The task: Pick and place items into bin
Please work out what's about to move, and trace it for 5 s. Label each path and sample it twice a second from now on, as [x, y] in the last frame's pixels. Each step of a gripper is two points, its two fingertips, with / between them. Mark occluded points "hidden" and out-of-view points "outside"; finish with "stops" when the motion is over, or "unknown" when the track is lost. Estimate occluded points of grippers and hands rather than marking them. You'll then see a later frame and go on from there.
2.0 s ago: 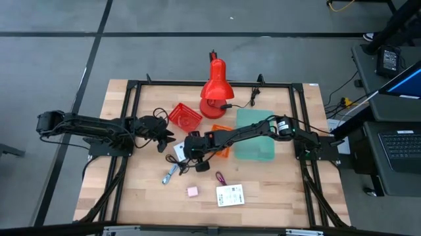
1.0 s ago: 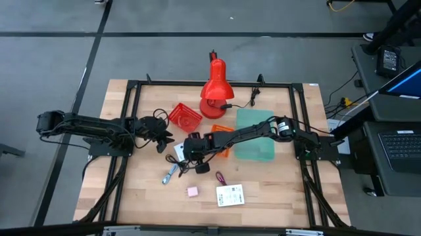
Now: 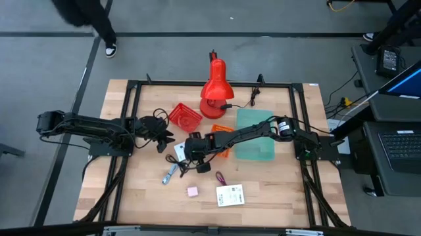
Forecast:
robot's left gripper: [174, 136]/[175, 140] [174, 135]/[175, 140] [174, 135]/[175, 140] [173, 136]/[175, 141] [177, 142]/[177, 146] [181, 144]/[181, 149] stops
robot's right gripper: [191, 156]/[191, 156] [191, 161]/[191, 161] [191, 164]/[191, 164] stops

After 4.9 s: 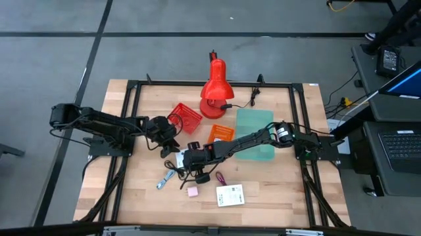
white product box: [186, 158] [186, 158] [186, 158] [187, 157] [187, 157] [187, 156] [186, 154] [183, 152] [185, 141] [187, 129] [186, 117]
robot's left gripper: [180, 147]/[180, 151] [179, 148]/[180, 152] [180, 149]/[181, 154] [180, 154]/[181, 158] [183, 155]/[183, 157] [183, 156]/[183, 157] [181, 154]/[181, 155] [175, 150]/[175, 151] [178, 140]/[178, 141] [178, 130]/[178, 132] [178, 114]/[179, 115]
robot's right gripper: [191, 167]/[191, 167] [191, 167]/[191, 167] [191, 167]/[191, 167] [191, 168]/[191, 168] [191, 168]/[191, 168] [193, 168]/[193, 168] [197, 166]/[197, 166] [199, 161]/[199, 161] [210, 154]/[210, 154] [217, 149]/[217, 149] [219, 149]/[219, 149]

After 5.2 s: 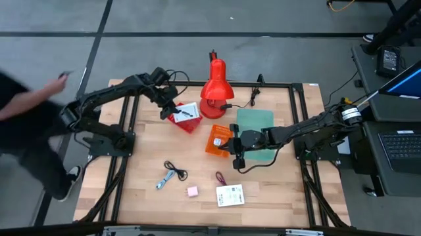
robot's left gripper: [178, 111]/[178, 112] [176, 110]/[176, 111] [176, 109]/[175, 110] [177, 111]/[177, 113] [177, 113]/[176, 115] [179, 111]/[178, 114] [180, 108]/[179, 111] [180, 107]/[180, 107] [178, 130]/[178, 130] [173, 158]/[173, 158] [169, 171]/[169, 172]
robot's right gripper: [218, 148]/[218, 148] [227, 137]/[227, 137] [228, 137]/[228, 137] [228, 137]/[228, 137] [228, 137]/[228, 137] [228, 137]/[228, 137] [228, 137]/[228, 137] [228, 137]/[228, 137] [229, 142]/[229, 142] [229, 147]/[229, 147] [229, 147]/[229, 147]

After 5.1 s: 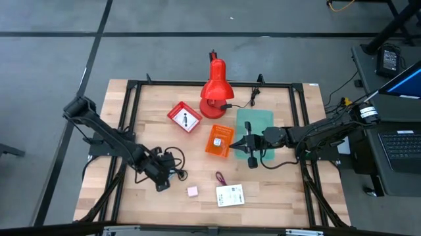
light blue bundled cable: hidden hidden hidden hidden hidden hidden [174, 155] [186, 150] [193, 145] [200, 140] [205, 140]
robot's left gripper: [169, 171]/[169, 172] [165, 174]/[167, 179] [163, 175]/[166, 181] [161, 178]/[163, 184] [161, 179]/[161, 180] [166, 170]/[166, 172] [175, 152]/[175, 153] [190, 148]/[189, 150] [196, 142]/[196, 143] [207, 140]/[207, 141] [211, 140]/[211, 141]
robot's right gripper: [229, 147]/[229, 147] [229, 147]/[229, 147] [230, 147]/[230, 147] [230, 146]/[230, 146] [230, 145]/[230, 145] [230, 145]/[230, 145] [230, 145]/[230, 145] [229, 147]/[229, 146] [225, 149]/[225, 140] [215, 145]/[216, 136] [207, 145]/[208, 137]

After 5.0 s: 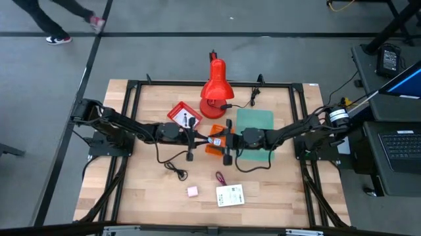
light blue bundled cable: [205, 140] [207, 141] [216, 140] [228, 135] [244, 128] hidden hidden hidden hidden [244, 141] [244, 141]
robot's left gripper: [211, 140]/[211, 141] [211, 141]/[210, 143] [210, 139]/[210, 144] [196, 139]/[196, 139] [189, 134]/[189, 134] stops
robot's right gripper: [207, 145]/[208, 137] [208, 141]/[208, 141] [210, 141]/[210, 141] [220, 133]/[220, 132] [241, 123]/[241, 123] [251, 126]/[251, 126] [257, 132]/[257, 132] [254, 137]/[254, 137] [253, 139]/[253, 138] [250, 140]/[253, 136] [246, 138]/[249, 133]

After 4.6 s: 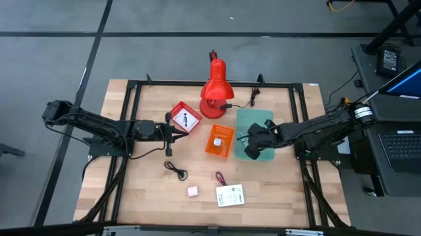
robot's left gripper: [189, 134]/[189, 134] [189, 134]/[189, 134] [189, 134]/[189, 134] [188, 142]/[188, 142] [187, 149]/[187, 149] [188, 163]/[187, 163] [188, 169]/[188, 169] stops
robot's right gripper: [250, 140]/[253, 136] [246, 138]/[249, 133] [247, 147]/[248, 143] [248, 165]/[248, 164] [248, 180]/[248, 179] [257, 188]/[257, 188] [257, 188]/[257, 188] [255, 188]/[256, 184] [252, 188]/[254, 183] [247, 191]/[250, 186] [240, 198]/[243, 192]

